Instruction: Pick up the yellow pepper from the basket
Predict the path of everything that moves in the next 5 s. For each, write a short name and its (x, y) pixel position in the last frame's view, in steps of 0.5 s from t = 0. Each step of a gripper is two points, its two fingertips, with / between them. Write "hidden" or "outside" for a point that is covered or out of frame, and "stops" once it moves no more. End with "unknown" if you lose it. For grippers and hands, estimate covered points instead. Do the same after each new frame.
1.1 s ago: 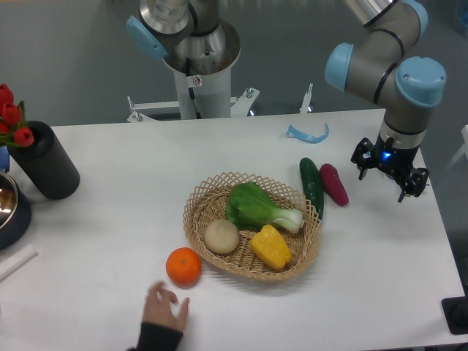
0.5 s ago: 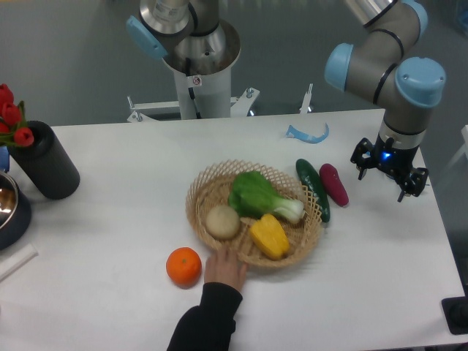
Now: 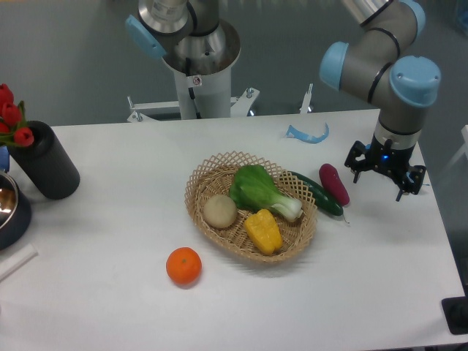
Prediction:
yellow pepper: (263, 232) (263, 232) (263, 232) (263, 232) (263, 232) (263, 232) (264, 232) (266, 234) (278, 234) (319, 237) (357, 241)
gripper: (399, 199)/(359, 182) (384, 197)/(344, 182) (356, 200)/(315, 190) (328, 215)/(285, 216) (309, 228)/(268, 234) (293, 225)/(255, 236) (285, 224)/(248, 235) (282, 223)/(251, 231) (281, 230)/(261, 234) (315, 226)/(295, 227) (381, 235)/(360, 236)

